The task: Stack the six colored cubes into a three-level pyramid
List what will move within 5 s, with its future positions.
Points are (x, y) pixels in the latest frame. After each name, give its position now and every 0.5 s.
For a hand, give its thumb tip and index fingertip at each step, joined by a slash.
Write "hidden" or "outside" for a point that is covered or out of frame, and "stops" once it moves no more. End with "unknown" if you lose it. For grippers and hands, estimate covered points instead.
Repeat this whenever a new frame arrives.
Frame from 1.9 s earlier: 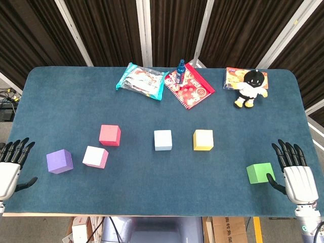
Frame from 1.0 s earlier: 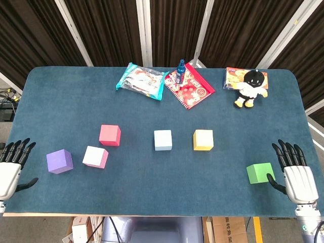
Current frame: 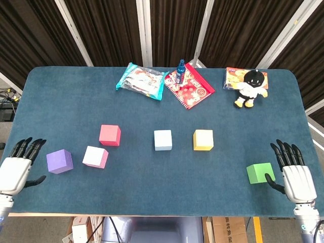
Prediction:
red cube: (110, 135) (110, 135) (110, 135) (110, 135) (110, 135) (110, 135) (113, 136) (124, 137) (137, 139) (143, 140) (145, 141)
left robot hand: (46, 176)/(46, 140) (70, 170)/(80, 134) (88, 160)/(97, 126) (100, 148)/(110, 115) (108, 142)/(119, 110) (109, 144)/(122, 114) (113, 145)/(125, 116) (124, 145)/(135, 115) (137, 148)/(148, 117) (143, 148)/(154, 118) (147, 149)/(158, 119)

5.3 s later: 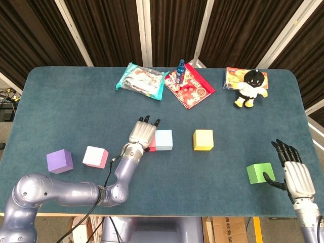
robot's left hand: (152, 136) (154, 135) (156, 136) (154, 135) (155, 131) (151, 128) (151, 130) (154, 129) stops

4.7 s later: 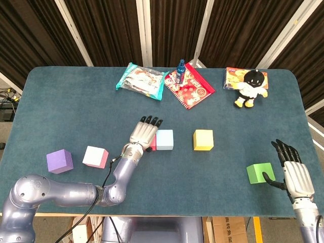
yellow cube: (203, 140) (203, 140) (203, 140) (203, 140) (203, 140) (203, 140) (203, 140) (203, 141) (199, 140) (192, 141) (187, 140)
left robot hand: (152, 149)/(163, 120) (151, 150)/(162, 119) (133, 144)/(142, 110) (83, 149)/(86, 112) (64, 155)/(59, 116) (63, 154)/(58, 115) (62, 153)/(57, 114) (63, 153)/(57, 113) (63, 153)/(58, 114) (62, 153)/(57, 113) (61, 152)/(55, 112)
right robot hand: (263, 172)/(271, 142) (264, 172)/(272, 142) (264, 172)/(273, 141) (255, 168)/(261, 137) (224, 160)/(220, 130) (214, 155)/(209, 126) (208, 152)/(203, 124) (205, 150)/(201, 123) (201, 149)/(197, 121) (194, 149)/(189, 121) (188, 148)/(183, 120)

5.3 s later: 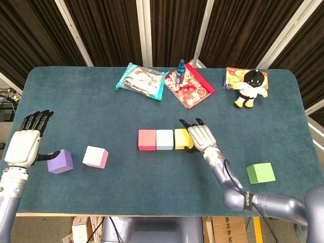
right robot hand: (185, 147)/(180, 120) (183, 147)/(177, 121) (181, 148)/(175, 121) (180, 148)/(175, 121) (180, 148)/(174, 121) (180, 148)/(174, 122) (182, 151)/(176, 124) (190, 154)/(184, 127) (196, 160)/(192, 132) (207, 162)/(204, 133) (223, 165)/(221, 135)

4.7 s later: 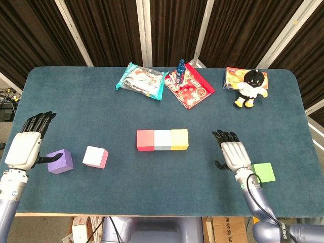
pink cube: (96, 157) (96, 157) (96, 157) (96, 157) (96, 157) (95, 158) (100, 153) (111, 146) (133, 137) (152, 135) (163, 134)
left robot hand: (62, 154)/(56, 113) (65, 157)/(60, 117) (73, 164)/(75, 127) (86, 168)/(96, 134) (92, 169)/(105, 137) (93, 169)/(108, 138) (99, 164)/(111, 130) (111, 156)/(121, 120) (133, 147)/(144, 112) (153, 145)/(163, 110) (165, 144)/(173, 109)
right robot hand: (215, 161)/(213, 132) (229, 166)/(228, 136) (236, 164)/(237, 134) (235, 164)/(237, 133) (234, 163)/(236, 133) (234, 163)/(236, 133) (234, 163)/(236, 132) (237, 159)/(240, 128) (242, 152)/(249, 121) (244, 149)/(252, 119) (244, 150)/(252, 119)

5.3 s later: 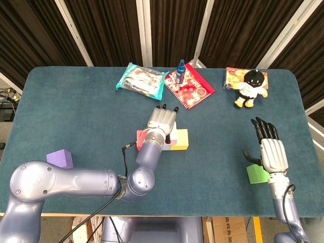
pink cube: (168, 134) (170, 134) (170, 134) (171, 134) (172, 134) stops
left robot hand: (170, 143)/(178, 108) (173, 143)/(181, 109) (173, 142)/(181, 108) (174, 142)/(182, 108) (175, 143)/(183, 109) (175, 143)/(183, 109) (175, 143)/(183, 109) (176, 144)/(184, 110) (175, 144)/(184, 111) (173, 144)/(182, 111) (169, 143)/(177, 110)

